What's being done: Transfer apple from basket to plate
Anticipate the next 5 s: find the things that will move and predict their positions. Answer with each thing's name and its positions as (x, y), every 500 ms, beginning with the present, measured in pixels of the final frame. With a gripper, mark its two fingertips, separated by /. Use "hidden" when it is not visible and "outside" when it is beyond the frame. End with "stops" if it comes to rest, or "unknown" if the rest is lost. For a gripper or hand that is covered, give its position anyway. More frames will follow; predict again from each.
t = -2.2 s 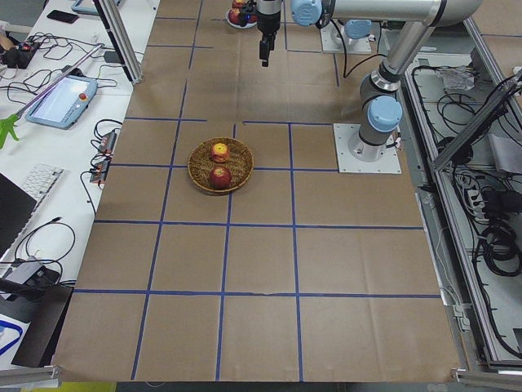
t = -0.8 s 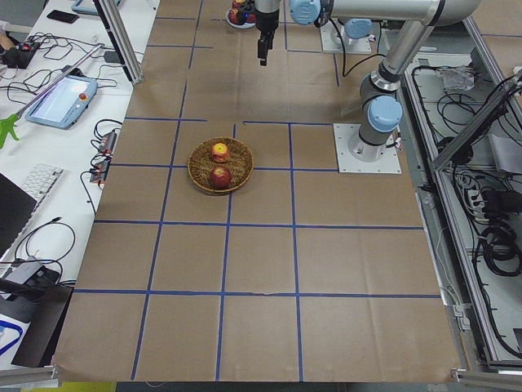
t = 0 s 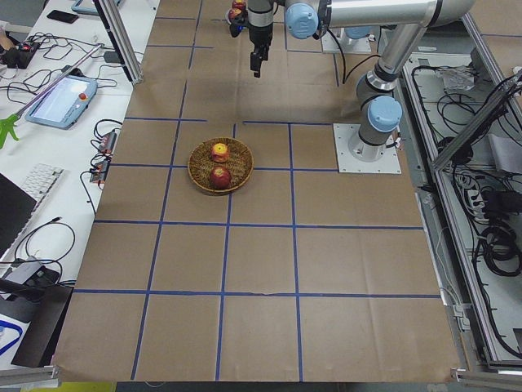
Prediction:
red-yellow apple: (219, 152) (219, 152) (219, 152) (220, 152) (220, 153) (221, 137) (222, 118) (222, 99) (228, 87) (234, 77) (235, 77)
robot's left gripper: (258, 77)/(265, 61) (240, 109)/(248, 92) (221, 143)/(229, 126) (213, 154)/(222, 138) (214, 160)/(223, 144) (216, 159)/(222, 149) (213, 145)/(218, 136) (216, 108)/(220, 99) (228, 84)/(231, 77) (233, 79)/(236, 72) (233, 81)/(236, 74)

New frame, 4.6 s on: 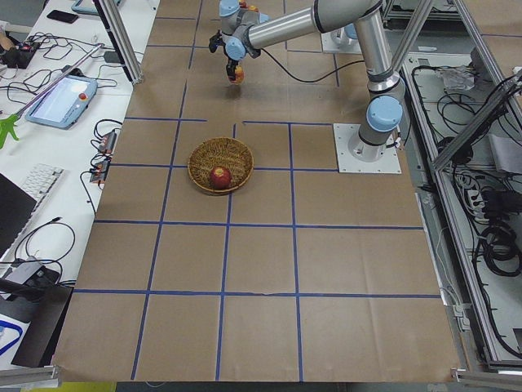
robot's left gripper: (234, 80)/(236, 73) (233, 81)/(236, 74) (232, 81)/(236, 69) (232, 69)/(237, 56) (243, 62)/(249, 48) (252, 61)/(259, 45) stops
robot's right gripper: outside outside outside outside outside outside (235, 25)/(238, 13) (230, 58)/(233, 45) (232, 73)/(234, 60) (234, 80)/(236, 67) (235, 84)/(237, 73)

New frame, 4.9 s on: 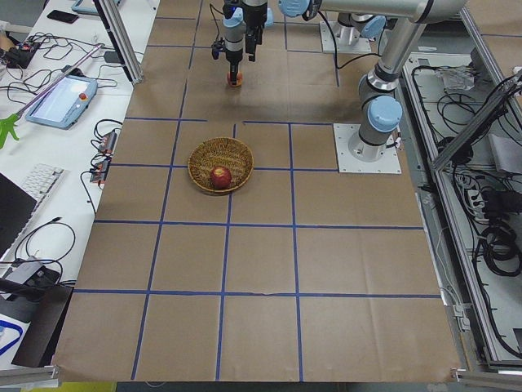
red-yellow apple: (235, 78) (231, 65) (231, 43) (235, 11) hidden hidden hidden hidden hidden hidden hidden
robot's right gripper: (235, 84)/(237, 72) (233, 79)/(234, 71) (229, 49)/(231, 42) (230, 7)/(231, 0) outside outside (245, 3)/outside (243, 4)/outside outside outside outside

